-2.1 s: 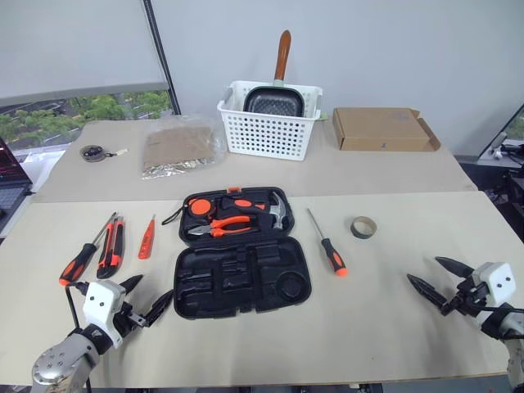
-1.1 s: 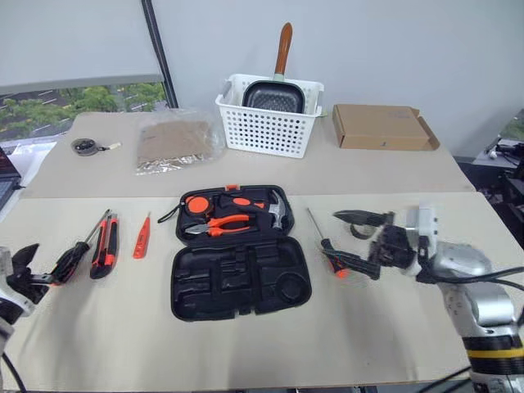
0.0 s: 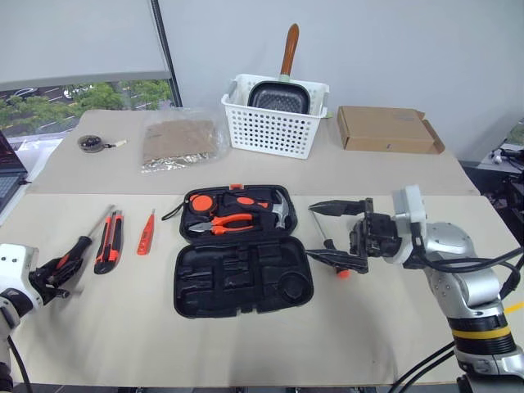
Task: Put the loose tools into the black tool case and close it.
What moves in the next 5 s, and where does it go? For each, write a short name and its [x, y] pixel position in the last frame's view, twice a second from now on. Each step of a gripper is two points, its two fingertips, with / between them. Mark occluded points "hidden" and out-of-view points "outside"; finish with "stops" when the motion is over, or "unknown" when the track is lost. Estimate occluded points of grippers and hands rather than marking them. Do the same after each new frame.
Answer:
black and orange screwdriver: [79, 246] [125, 219] [217, 229] [229, 249] stops
black and orange screwdriver: [329, 246] [329, 246] [329, 246] [329, 246] [329, 246] [329, 246] [329, 246] [330, 245] [332, 244] [334, 243] [308, 243]
left gripper: [65, 257]/[82, 260] [108, 228]/[121, 236] [195, 228]/[199, 242] [210, 243]/[210, 256] [211, 243]/[210, 274] [225, 243]/[224, 262] [238, 242]/[239, 249] [239, 240]/[240, 252] [234, 235]/[235, 261] [229, 230]/[231, 270] [208, 234]/[215, 276]
right gripper: [309, 208]/[305, 251] [320, 206]/[314, 246] [341, 211]/[331, 249] [355, 214]/[343, 252] [357, 213]/[343, 250] [358, 212]/[344, 249] [360, 211]/[345, 248] [356, 218]/[341, 249] [348, 230]/[334, 251] [340, 242]/[328, 253] [314, 241]/[306, 249]

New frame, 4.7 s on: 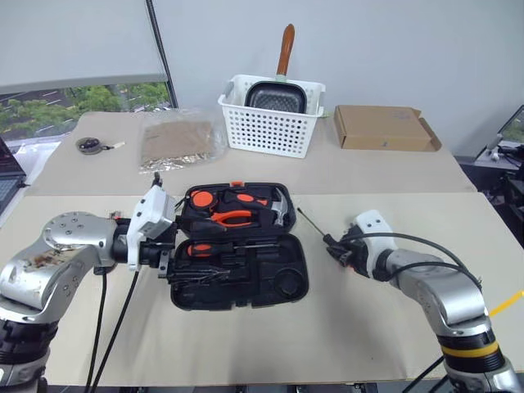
black and orange screwdriver: [331, 241] [293, 244] [256, 247] [251, 250] [253, 251] [252, 255] [251, 259] stops
left gripper: [228, 228]/[230, 273] [195, 238]/[205, 279] [162, 247]/[179, 285] [152, 247]/[172, 284] [152, 246]/[171, 283] [154, 247]/[172, 284] [156, 247]/[173, 285] [154, 247]/[170, 279] [147, 246]/[164, 261] [140, 244]/[158, 244] [136, 233]/[149, 231]
right gripper: [337, 241]/[327, 249] [300, 242]/[293, 250] [263, 243]/[259, 250] [257, 231]/[254, 251] [252, 229]/[251, 243] [248, 240]/[248, 243] [249, 250]/[249, 254] [264, 244]/[263, 252] [291, 218]/[289, 238] [318, 193]/[314, 224] [328, 183]/[325, 219]

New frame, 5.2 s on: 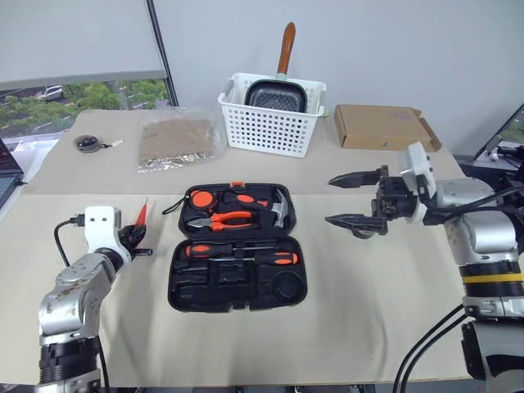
orange voltage tester pen: [140, 223] [201, 253] [203, 274] [215, 268] [215, 266] [211, 265] [213, 266] [215, 267] [211, 260] stops
left gripper: [135, 226]/[145, 228] [192, 250]/[200, 263] [196, 269]/[202, 283] [211, 261]/[213, 277] [212, 260]/[212, 275] [207, 259]/[207, 273] [210, 260]/[210, 274] [211, 258]/[211, 277] [208, 220]/[206, 263] [209, 246]/[208, 249] [177, 229]/[182, 233]
right gripper: [328, 183]/[325, 219] [328, 205]/[326, 243] [328, 211]/[327, 250] [329, 219]/[325, 256] [329, 217]/[325, 257] [330, 219]/[326, 257] [331, 217]/[325, 255] [332, 216]/[326, 255] [332, 216]/[326, 255] [332, 216]/[325, 255] [328, 210]/[323, 249]

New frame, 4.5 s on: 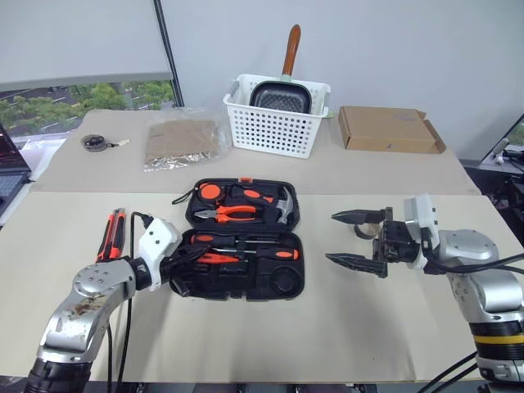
orange and black utility knife: [110, 242] [110, 242] [110, 242] [110, 242] [128, 230] [158, 212] [218, 277] [215, 285] stops
left gripper: [209, 246]/[208, 249] [177, 229]/[182, 233] [145, 212]/[156, 216] [109, 250]/[121, 250] [117, 246]/[133, 249] [140, 226]/[154, 237] [191, 267]/[190, 295] [187, 269]/[187, 298] [192, 264]/[187, 300] [218, 248]/[218, 278] [221, 282]/[222, 287]
right gripper: [332, 216]/[325, 255] [328, 210]/[323, 249] [325, 204]/[320, 242] [322, 194]/[323, 233] [322, 194]/[325, 233] [325, 197]/[327, 236] [329, 198]/[329, 237] [334, 204]/[335, 243] stops

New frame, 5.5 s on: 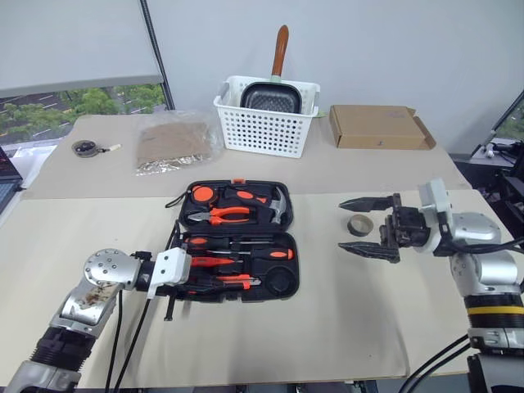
roll of tape: [359, 225] [359, 225] [359, 225] [359, 225] [359, 223] [322, 250] [285, 276] [279, 281] stops
left gripper: [224, 282]/[224, 287] [225, 284]/[226, 289] [220, 269]/[224, 288] [216, 255]/[222, 287] [213, 243]/[222, 287] [212, 238]/[222, 280] [212, 233]/[223, 273] [216, 234]/[227, 274] [187, 214]/[206, 237] [157, 199]/[178, 210] [163, 203]/[178, 209]
right gripper: [339, 205]/[338, 244] [341, 205]/[340, 244] [347, 211]/[344, 239] [353, 217]/[349, 233] [358, 222]/[352, 229] [324, 250]/[318, 259] [290, 278]/[285, 288] [284, 285]/[282, 299] [292, 207]/[287, 228] [287, 201]/[286, 205] [286, 199]/[285, 205]

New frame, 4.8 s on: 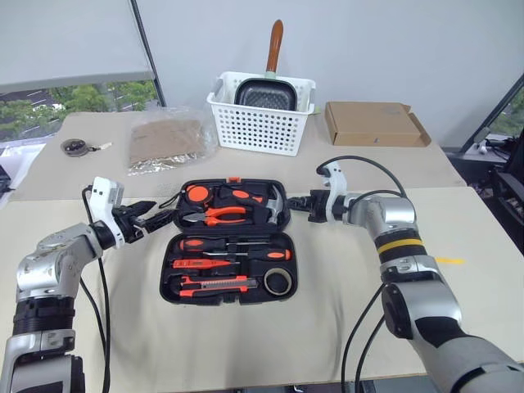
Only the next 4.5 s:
black and orange screwdriver: [223, 243] [223, 243] [223, 243] [237, 240] [252, 238] [254, 233] [247, 222] [241, 219] hidden hidden
black and orange screwdriver: [250, 255] [250, 255] [250, 255] [266, 249] [282, 244] [281, 241] [273, 232] [264, 229] hidden hidden
orange voltage tester pen: [204, 264] [204, 264] [204, 264] [222, 261] [241, 258] [240, 251] [232, 239] [224, 235] hidden hidden
orange and black utility knife: [215, 287] [215, 287] [215, 287] [236, 282] [256, 278] [252, 272] [243, 259] [232, 255] hidden hidden
roll of tape: [278, 282] [278, 282] [278, 280] [297, 273] [316, 266] [312, 266] [300, 255] [289, 254] hidden hidden
black plastic tool case: [230, 242] [230, 242] [230, 242] [246, 235] [263, 229] [264, 219] [256, 209] [246, 222] [249, 231] [253, 240]
left gripper: [156, 202]/[178, 211] [173, 203]/[178, 205] [181, 201]/[184, 204] [191, 198]/[194, 201] [201, 194]/[203, 199] [205, 182]/[207, 188] [196, 176]/[198, 181] [179, 197]/[186, 202] [161, 197]/[173, 208] [142, 196]/[161, 213]
right gripper: [287, 200]/[286, 205] [286, 199]/[285, 205] [284, 198]/[283, 204] [297, 191]/[296, 197] [309, 184]/[309, 190] [318, 183]/[318, 188] [316, 178]/[314, 183] [314, 201]/[310, 205] [315, 235]/[312, 249] [317, 269]/[314, 292]

